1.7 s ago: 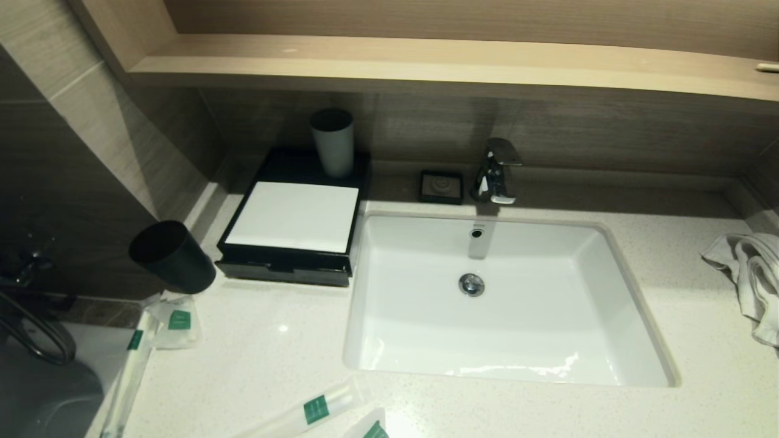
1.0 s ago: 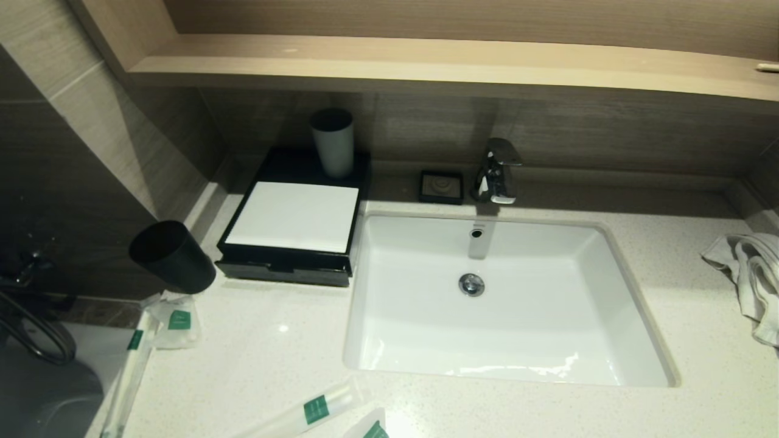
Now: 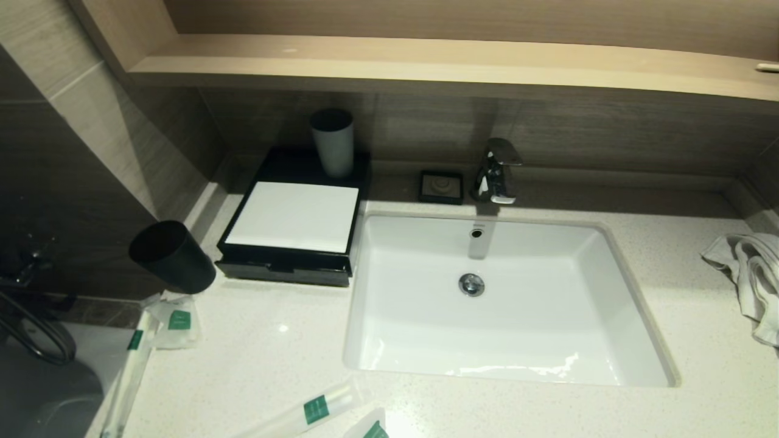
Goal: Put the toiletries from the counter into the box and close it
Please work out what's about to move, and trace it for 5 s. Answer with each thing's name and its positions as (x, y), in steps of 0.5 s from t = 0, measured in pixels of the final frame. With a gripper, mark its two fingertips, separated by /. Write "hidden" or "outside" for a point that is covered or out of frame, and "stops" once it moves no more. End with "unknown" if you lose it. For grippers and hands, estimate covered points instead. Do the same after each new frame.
robot's left gripper: outside outside outside outside outside outside outside outside outside outside (56, 260)/(58, 260)

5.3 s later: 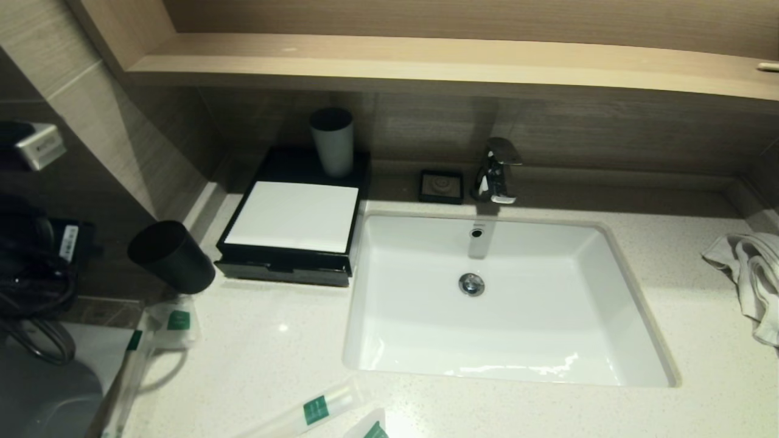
black cup: (173, 257) (173, 257) (173, 257) (173, 257) (173, 257) (173, 257) (173, 257) (173, 257) (157, 249) (144, 222) (147, 194)
small white packet with green label: (175, 322) (175, 322) (175, 322) (175, 322) (175, 322) (175, 322) (175, 322) (175, 322) (173, 338) (172, 344) (172, 344)
robot's left gripper: (93, 251)/(96, 251) (116, 238)/(118, 238) (117, 242)/(119, 242) (92, 248)/(140, 248) (78, 258)/(148, 255) (87, 264)/(162, 258) (93, 267)/(168, 260) (110, 266)/(151, 262) (120, 252)/(122, 252) (105, 214)/(107, 214) (90, 190)/(93, 189)

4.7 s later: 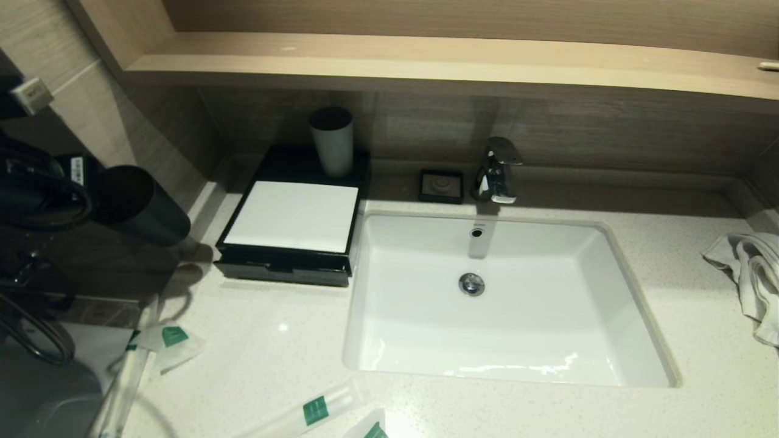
black cup: (140, 206) (154, 185) (173, 169) (223, 182) (230, 188) (241, 198) (248, 204) stops
robot's left gripper: (97, 202)/(99, 201) (88, 182)/(91, 182) (139, 165)/(141, 164) (193, 174)/(195, 174) (195, 179)/(197, 179) (210, 189)/(212, 189) (217, 194)/(219, 193) (219, 195)/(221, 195) (220, 195)/(222, 195) (216, 195)/(218, 194) (204, 196)/(231, 194)

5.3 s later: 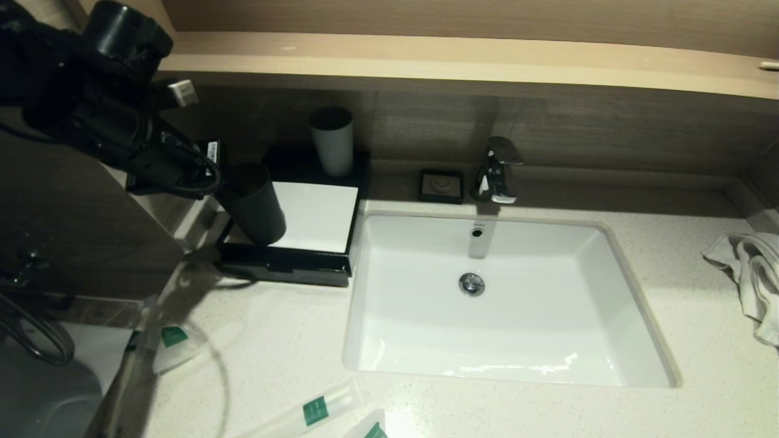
robot's left gripper: (198, 193)/(242, 188) (186, 181)/(246, 172) (151, 155)/(224, 141) (143, 171)/(178, 165) (145, 226)/(147, 226) (155, 271)/(157, 271) (177, 294)/(178, 295) (211, 286)/(213, 286) (231, 265)/(232, 265) (237, 260)/(239, 260) (226, 256)/(255, 259)

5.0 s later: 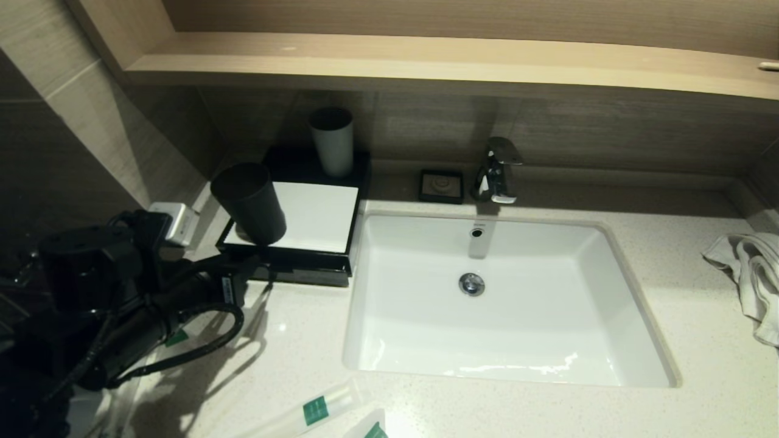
robot's left gripper: (226, 256)/(255, 259) (217, 241)/(268, 245) (220, 236)/(277, 240) (226, 228)/(285, 232) (233, 222)/(291, 226) (236, 216)/(293, 219) (238, 216)/(295, 219) (239, 216)/(296, 220) (239, 215)/(297, 223) (240, 215)/(298, 223) (250, 215)/(288, 220)

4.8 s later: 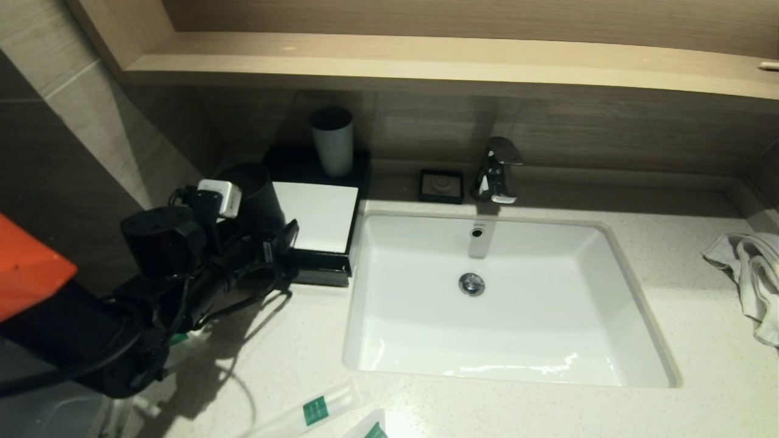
black cup: (248, 203) (248, 199) (254, 187) (259, 175) (263, 165) (264, 150) (269, 141) (273, 139) (275, 133) stops
robot's left gripper: (243, 215)/(295, 222) (251, 213)/(286, 217) (253, 199)/(288, 204) (261, 188)/(295, 191) (261, 178)/(294, 181) (261, 164)/(293, 165) (265, 153)/(297, 155) (269, 153)/(300, 155) (269, 148)/(300, 149) stops

